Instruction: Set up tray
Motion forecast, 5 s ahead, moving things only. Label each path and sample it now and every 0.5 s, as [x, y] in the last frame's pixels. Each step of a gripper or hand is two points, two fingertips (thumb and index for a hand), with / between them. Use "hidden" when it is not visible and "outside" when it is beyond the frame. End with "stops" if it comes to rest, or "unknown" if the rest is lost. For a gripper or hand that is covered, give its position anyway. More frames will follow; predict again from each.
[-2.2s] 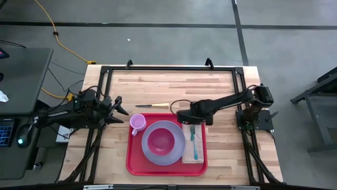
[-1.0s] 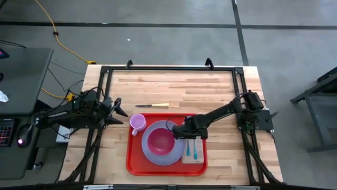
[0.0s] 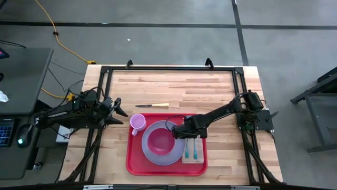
robot's left gripper: [128, 116]/[123, 124] [128, 116]/[123, 124] [128, 116]/[123, 124] [128, 116]/[123, 123] [129, 112]/[126, 118] [130, 110]/[128, 116] stops
robot's right gripper: [185, 135]/[188, 136] [186, 137]/[188, 137] [184, 123]/[186, 123] [166, 100]/[167, 99] [163, 99]/[163, 97] [163, 104]/[163, 101] [159, 103]/[158, 101] [159, 105]/[158, 101] [160, 106]/[159, 102] [160, 109]/[159, 105] [160, 109]/[159, 105]

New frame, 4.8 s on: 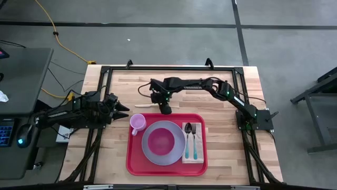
yellow-handled knife: [152, 105] [151, 105] [151, 106] [151, 106] [152, 104] [158, 97] [163, 91] [173, 87] [190, 97] [202, 117] [200, 133]
robot's right gripper: [160, 110]/[159, 105] [158, 107]/[158, 103] [160, 108]/[159, 104] [160, 108]/[159, 105] [161, 102]/[161, 101] [163, 94]/[163, 93] [172, 91]/[173, 90] [180, 91]/[181, 90] [199, 101]/[200, 101] [208, 124]/[209, 124] [202, 140]/[203, 140]

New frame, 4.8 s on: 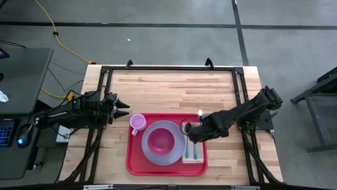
yellow-handled knife: [201, 129] [199, 139] stops
robot's right gripper: [205, 135]/[206, 135] [201, 146]/[202, 145] [199, 147]/[200, 147] [198, 147]/[200, 147] [198, 148]/[199, 148] [197, 151]/[199, 151] [196, 151]/[199, 151] [196, 151]/[200, 151] [196, 150]/[200, 150] [196, 134]/[200, 133] [203, 117]/[206, 116]

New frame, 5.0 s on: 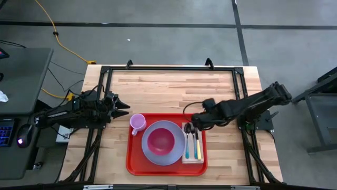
robot's right gripper: [203, 117]/[206, 116] [210, 100]/[214, 98] [223, 88]/[227, 86] [232, 85]/[235, 83] [230, 91]/[233, 90] [227, 96]/[229, 94] [226, 97]/[227, 95] [225, 97]/[227, 96] [223, 96]/[225, 94] [215, 101]/[216, 98] [216, 102]/[217, 100]

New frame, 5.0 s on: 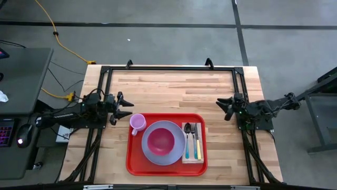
human hand: outside outside outside outside outside outside outside outside [6, 160]/[16, 153] [10, 140]/[19, 132] [12, 137]/[21, 128]

